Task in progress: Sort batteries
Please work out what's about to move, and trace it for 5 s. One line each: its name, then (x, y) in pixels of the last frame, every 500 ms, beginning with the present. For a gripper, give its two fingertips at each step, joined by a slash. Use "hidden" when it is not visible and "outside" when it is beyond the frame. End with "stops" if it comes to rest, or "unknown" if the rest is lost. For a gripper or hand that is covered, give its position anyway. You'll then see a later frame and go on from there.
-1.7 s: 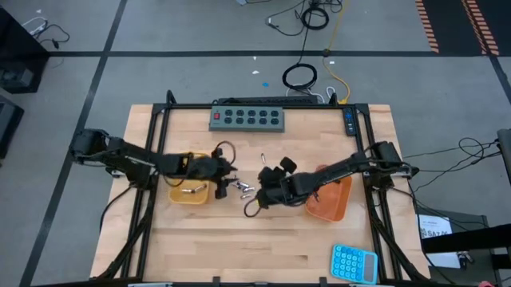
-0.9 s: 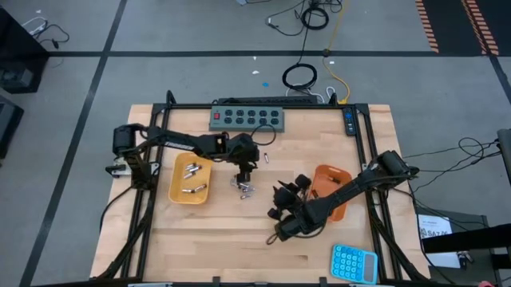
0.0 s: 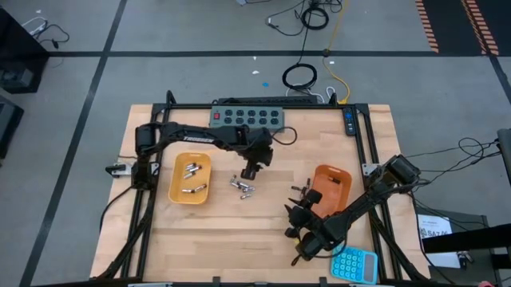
robot's left gripper: (265, 159)/(262, 168) (265, 156)/(261, 164) (267, 154)/(263, 162) (269, 162)/(267, 170) (248, 167)/(248, 175) (238, 172)/(238, 180) (235, 175)/(236, 183) stops
robot's right gripper: (285, 204)/(288, 198) (281, 208)/(284, 203) (283, 203)/(286, 198) (283, 183)/(286, 179) (270, 161)/(274, 156) (262, 157)/(268, 151) (264, 156)/(269, 151) (266, 159)/(271, 155) (267, 161)/(269, 159) (262, 165)/(262, 165) (251, 168)/(251, 168)

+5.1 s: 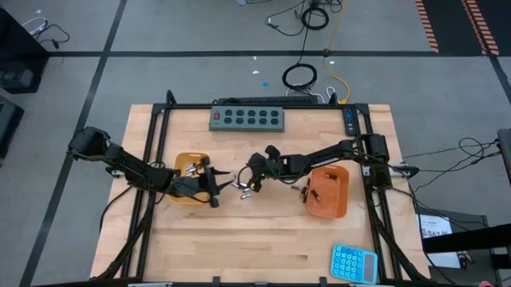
silver battery: hidden (224, 159) (216, 163) (219, 172) (225, 184) (227, 191) (229, 190) hidden hidden hidden hidden
robot's left gripper: (231, 173)/(233, 181) (209, 155)/(213, 163) (208, 160)/(210, 168) (218, 162)/(221, 174) (227, 182)/(225, 190) (231, 188)/(229, 195) (230, 192)/(230, 193) (229, 193)/(229, 194) (211, 187)/(211, 189) (187, 182)/(188, 183) (185, 182)/(186, 183)
robot's right gripper: (250, 167)/(250, 167) (229, 164)/(229, 163) (218, 165)/(218, 165) (220, 170)/(220, 169) (228, 185)/(228, 185) (229, 194)/(229, 193) (229, 190)/(229, 189) (228, 192)/(228, 187) (236, 181)/(237, 170) (249, 189)/(252, 179) (248, 195)/(250, 185)

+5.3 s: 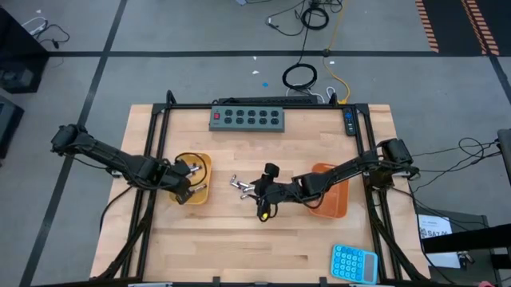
silver battery: (237, 186) (237, 186) (237, 186) (237, 186) (237, 186) (237, 186) hidden (217, 210) (191, 230) (161, 253) hidden
silver battery: (243, 184) (243, 184) (243, 184) (243, 184) (243, 184) (243, 184) (243, 184) (246, 182) (248, 177) stops
robot's left gripper: (184, 181)/(187, 185) (204, 169)/(206, 176) (226, 176)/(227, 183) (232, 170)/(233, 176) (234, 172)/(236, 178) (232, 169)/(235, 174) (233, 176)/(235, 181) (233, 175)/(235, 181) (234, 177)/(234, 185) (201, 221)/(199, 234) (169, 249)/(168, 263)
robot's right gripper: (248, 194)/(250, 184) (243, 199)/(245, 189) (255, 203)/(259, 194) (256, 206)/(260, 196) (255, 201)/(259, 192) (253, 197)/(257, 188) (254, 197)/(257, 188) (254, 200)/(257, 190) (245, 209)/(247, 198) (252, 213)/(253, 203) (246, 214)/(246, 203)

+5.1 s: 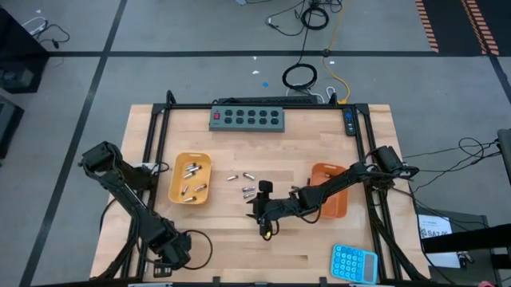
robot's left gripper: (165, 251)/(164, 265) (157, 253)/(157, 267) (146, 261)/(145, 276) (142, 257)/(141, 271) (142, 253)/(141, 267) (145, 236)/(142, 250) (152, 237)/(151, 251) (151, 237)/(150, 251) (148, 236)/(145, 250) (152, 235)/(145, 247) (155, 237)/(148, 250)

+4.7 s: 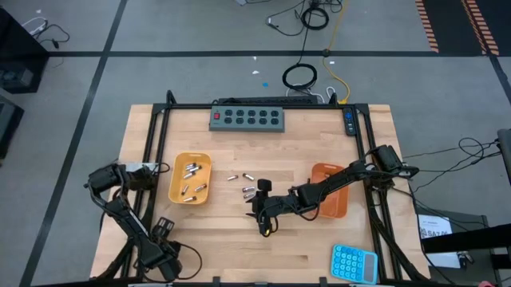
robot's left gripper: (153, 236)/(146, 249) (153, 233)/(147, 245) (158, 246)/(159, 260) (165, 253)/(172, 262) (165, 257)/(172, 265) (167, 256)/(167, 257) (175, 236)/(175, 237) (176, 209)/(176, 210) (186, 186)/(187, 187) (187, 177)/(188, 178) (191, 170)/(193, 173)

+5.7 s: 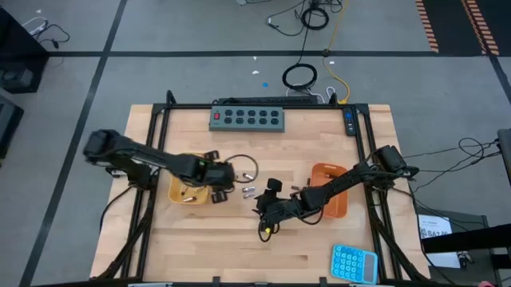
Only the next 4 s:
silver battery: (248, 177) (248, 177) (248, 177) hidden hidden hidden hidden hidden (199, 177)
robot's left gripper: (224, 171)/(226, 180) (240, 167)/(240, 176) (245, 169)/(244, 177) (248, 173)/(247, 180) (244, 168)/(244, 170) (210, 174)/(211, 176) (203, 175)/(204, 178) (198, 172)/(199, 174) (190, 166)/(194, 173)
robot's right gripper: (252, 209)/(254, 199) (256, 213)/(258, 203) (259, 212)/(261, 202) (259, 212)/(261, 202) (259, 209)/(262, 199) (261, 214)/(264, 204) stops

